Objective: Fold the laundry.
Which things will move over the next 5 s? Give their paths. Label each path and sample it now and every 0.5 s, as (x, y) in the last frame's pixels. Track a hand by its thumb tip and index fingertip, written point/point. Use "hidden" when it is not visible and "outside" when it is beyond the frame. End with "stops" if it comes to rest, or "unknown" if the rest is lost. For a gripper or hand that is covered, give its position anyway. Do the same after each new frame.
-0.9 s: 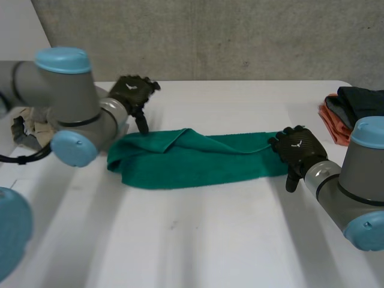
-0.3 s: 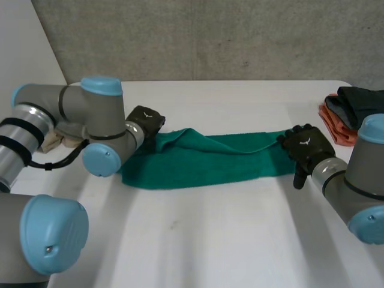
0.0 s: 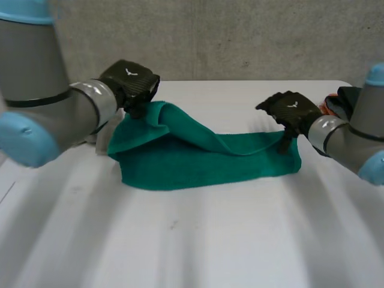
green towel: (191, 152) (182, 144) (182, 130) (180, 56) (177, 82) (193, 140) (194, 134) (196, 128) (206, 122) (208, 81) (212, 120)
left robot hand: (138, 115)/(149, 103) (117, 93)/(125, 75) (121, 92)/(127, 74) outside (90, 73)/(99, 59) (104, 174)/(122, 135) (120, 166)/(128, 150) (86, 137)/(93, 127) (83, 87)/(90, 75) (83, 68)/(89, 55) (102, 120)/(108, 106)
right robot hand: (282, 151)/(257, 108) (256, 158)/(235, 120) (265, 163)/(247, 127) outside (287, 87)/(276, 74) (268, 168)/(254, 150) (276, 151)/(266, 136) (288, 155)/(278, 137) (312, 111)/(299, 96) (315, 86)/(301, 70) (301, 148)/(286, 121)

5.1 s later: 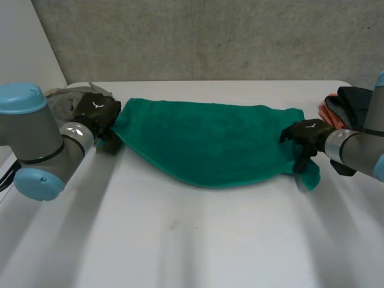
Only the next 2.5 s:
green towel: (213, 141) (225, 148) (225, 148) (222, 152) (217, 179) (215, 171)
left robot hand: (108, 137)/(114, 123) (103, 128)/(109, 116) (104, 122)/(110, 111) (100, 142)/(107, 130) (83, 206)/(97, 191) (105, 140)/(114, 129)
right robot hand: (298, 170)/(282, 140) (312, 196)/(295, 171) (307, 202)/(293, 176) (313, 192)/(303, 174) (336, 208)/(320, 193) (331, 178)/(318, 163)

